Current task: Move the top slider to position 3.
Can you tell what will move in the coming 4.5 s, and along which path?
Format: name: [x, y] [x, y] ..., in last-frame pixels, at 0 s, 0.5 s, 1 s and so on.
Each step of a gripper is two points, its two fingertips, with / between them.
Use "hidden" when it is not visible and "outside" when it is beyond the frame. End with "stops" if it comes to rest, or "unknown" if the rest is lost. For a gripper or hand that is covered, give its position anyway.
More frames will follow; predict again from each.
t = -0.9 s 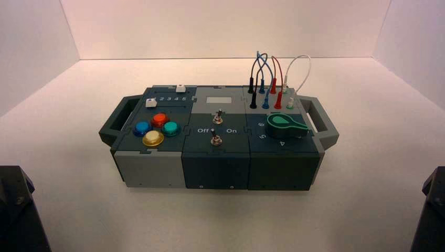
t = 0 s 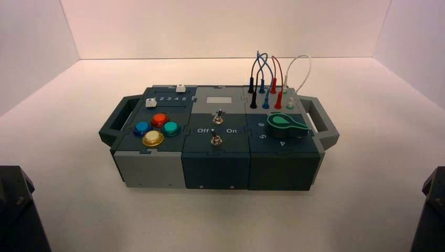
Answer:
white slider knob: [181, 88] [181, 88] [181, 88] [181, 88] [181, 88] [181, 88] [180, 88] [177, 88] [174, 88] [172, 88]
robot's left gripper: outside [97, 14]/[97, 14] [93, 31]/[93, 31] [103, 40]/[103, 40] [102, 43]/[102, 43] stops
robot's right gripper: outside outside [263, 24]/[263, 24] [225, 58]/[225, 58] [210, 72]/[210, 72] [197, 81]/[197, 81] [191, 88]/[191, 88] [184, 88]/[184, 88] [180, 89]/[180, 89] [190, 90]/[191, 90]

